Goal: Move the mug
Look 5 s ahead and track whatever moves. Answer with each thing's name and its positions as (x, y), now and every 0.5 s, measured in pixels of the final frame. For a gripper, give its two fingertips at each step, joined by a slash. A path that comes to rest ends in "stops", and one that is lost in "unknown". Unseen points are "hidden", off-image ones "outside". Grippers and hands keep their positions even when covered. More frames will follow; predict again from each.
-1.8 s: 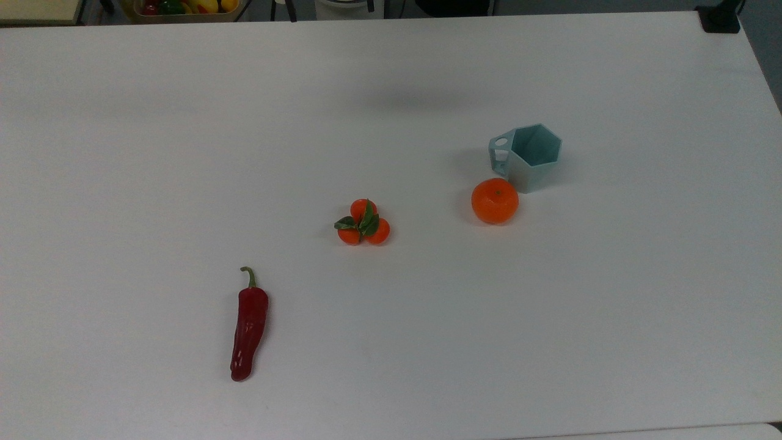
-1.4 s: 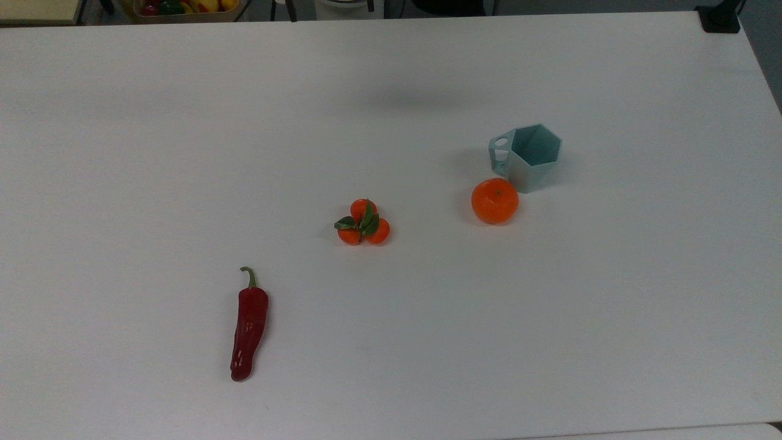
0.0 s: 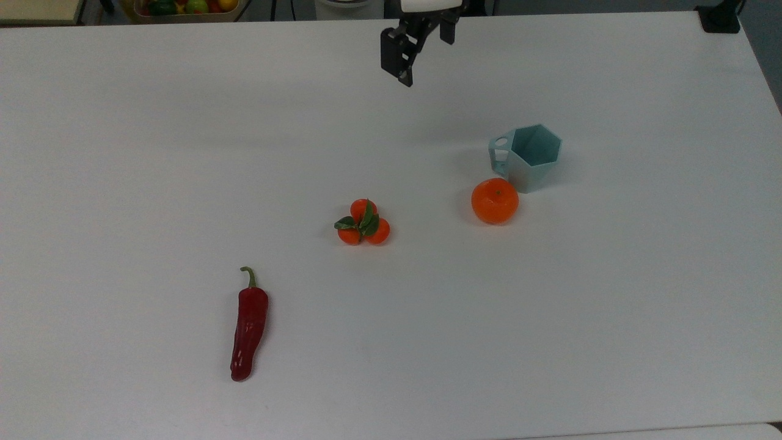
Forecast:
light blue hexagonal mug: (529, 158) (529, 158) (529, 158) (530, 159) (532, 160) (532, 160) (532, 147) (515, 105) (462, 63) (384, 39) (329, 45)
gripper: (408, 80)/(446, 43) (455, 125)/(485, 87) (471, 156)/(495, 121) (485, 156)/(496, 139) (491, 152)/(498, 141) (492, 151)/(499, 141) (494, 136)/(502, 126) (478, 92)/(488, 83) (420, 30)/(434, 22) (348, 7)/(364, 0) (304, 16)/(320, 10)

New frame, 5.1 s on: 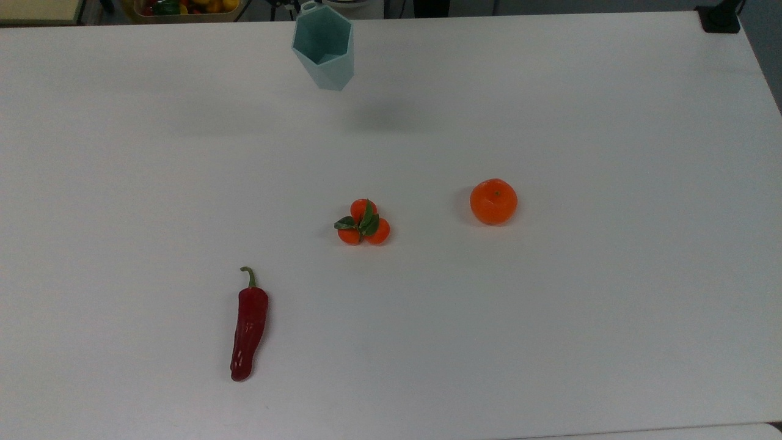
light blue hexagonal mug: (324, 46) (292, 76) (272, 99) (273, 119) (273, 126) stops
gripper: (302, 18)/(318, 12) (272, 46)/(287, 43) (261, 70)/(275, 68) (263, 94)/(277, 92) (262, 99)/(275, 97) (256, 99)/(279, 95) (242, 95)/(292, 88) (233, 55)/(287, 52) outside outside outside

